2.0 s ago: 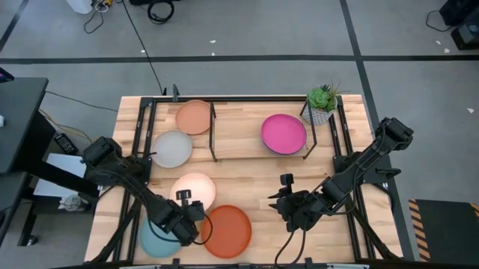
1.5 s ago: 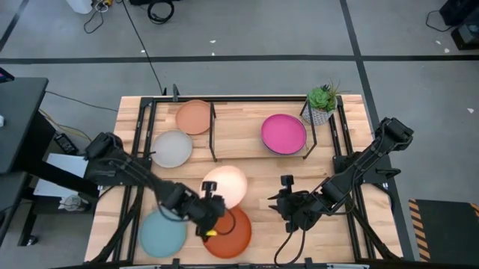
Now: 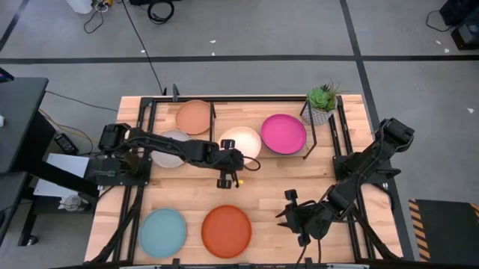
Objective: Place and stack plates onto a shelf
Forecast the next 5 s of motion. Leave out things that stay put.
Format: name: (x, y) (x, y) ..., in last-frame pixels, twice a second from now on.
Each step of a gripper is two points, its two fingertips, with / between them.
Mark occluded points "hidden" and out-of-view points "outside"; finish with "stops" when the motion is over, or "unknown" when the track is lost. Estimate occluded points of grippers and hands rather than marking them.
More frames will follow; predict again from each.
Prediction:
cream plate: (239, 146) (237, 141) (235, 138) stops
robot's left gripper: (236, 166)/(236, 167) (235, 162)/(235, 162) (235, 157)/(235, 158) (235, 155)/(235, 157) (237, 155)/(237, 156) (242, 158)/(241, 163) (209, 177)/(209, 182) (189, 176)/(189, 178) (180, 166)/(182, 169) (180, 161)/(185, 166) (182, 164)/(183, 164)

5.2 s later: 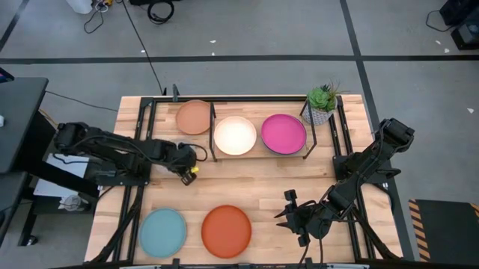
grey plate: (174, 156) (196, 159) (217, 161) (236, 160) (239, 143) (239, 134) (237, 135) stops
robot's left gripper: (187, 169)/(187, 170) (191, 199)/(192, 199) (215, 201)/(215, 202) (237, 179)/(237, 179) (244, 159)/(244, 160) (246, 153)/(246, 153) (243, 153)/(243, 154) (242, 151)/(244, 156) (242, 151)/(243, 156) (241, 155)/(242, 160) (218, 147)/(219, 152)

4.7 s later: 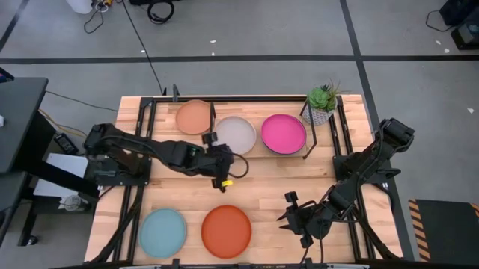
salmon plate: (195, 117) (195, 117) (195, 117) (195, 117) (195, 117) (192, 123) (184, 139) (181, 149) stops
robot's left gripper: (228, 153)/(230, 158) (208, 139)/(210, 144) (196, 135)/(197, 137) (192, 131)/(192, 131) (193, 124)/(194, 125) (193, 134)/(193, 134) (180, 160)/(180, 160) (173, 175)/(173, 176) (186, 180)/(187, 181) (185, 169)/(187, 176) (183, 167)/(185, 173)

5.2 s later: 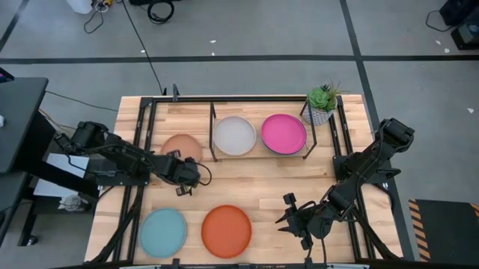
salmon plate: (182, 152) (187, 171) (216, 183) (234, 172) (242, 146) (240, 134) stops
robot's left gripper: (184, 171)/(184, 174) (192, 194)/(192, 195) (208, 210)/(208, 210) (237, 188)/(237, 189) (245, 160)/(245, 161) (239, 155)/(239, 156) (235, 150)/(236, 153) (235, 149)/(237, 154) (236, 186)/(236, 191) (227, 216)/(226, 222) (215, 233)/(215, 239)
robot's right gripper: (278, 230)/(276, 223) (278, 230)/(276, 223) (278, 230)/(276, 223) (278, 230)/(276, 223) (278, 229)/(276, 223) (278, 229)/(276, 223) (278, 229)/(276, 223) (278, 229)/(276, 223) (279, 231)/(277, 225) (278, 229)/(275, 223) (271, 220)/(269, 215)

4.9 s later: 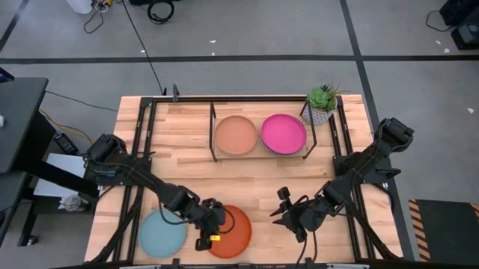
teal plate: (162, 232) (162, 232) (160, 233) (159, 231) (164, 220) (195, 216) (222, 188) (241, 155) (239, 135) stops
robot's left gripper: (218, 231)/(218, 236) (189, 237)/(192, 242) (183, 228)/(187, 232) (181, 227)/(185, 230) (180, 230)/(181, 231) (192, 240)/(192, 241) (222, 208)/(222, 209) (239, 178)/(239, 179) (238, 152)/(238, 153) (236, 155)/(236, 156) (241, 150)/(242, 155)
robot's right gripper: (273, 222)/(270, 217) (266, 212)/(264, 207) (261, 205)/(259, 200) (261, 207)/(259, 201) (262, 208)/(259, 202) (264, 212)/(261, 207) (267, 216)/(265, 211) (277, 233)/(274, 227) (283, 241)/(279, 236) stops

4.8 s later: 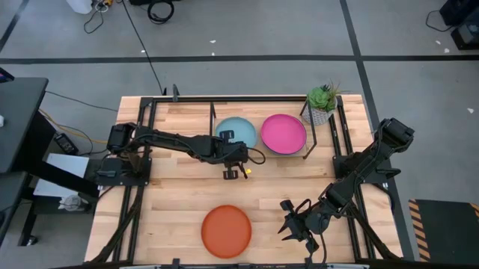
robot's left gripper: (236, 152)/(237, 156) (239, 161)/(240, 167) (232, 206)/(231, 212) (226, 225)/(225, 227) (219, 217)/(219, 217) (215, 210)/(215, 210) (203, 212)/(203, 212) (207, 205)/(207, 206) stops
robot's right gripper: (282, 240)/(279, 234) (282, 239)/(279, 233) (282, 239)/(279, 234) (277, 248)/(274, 241) (262, 229)/(260, 222) (247, 213)/(246, 207) (241, 219)/(240, 214) (249, 234)/(246, 229) (253, 240)/(247, 233) (251, 235)/(247, 231) (249, 233)/(247, 232)

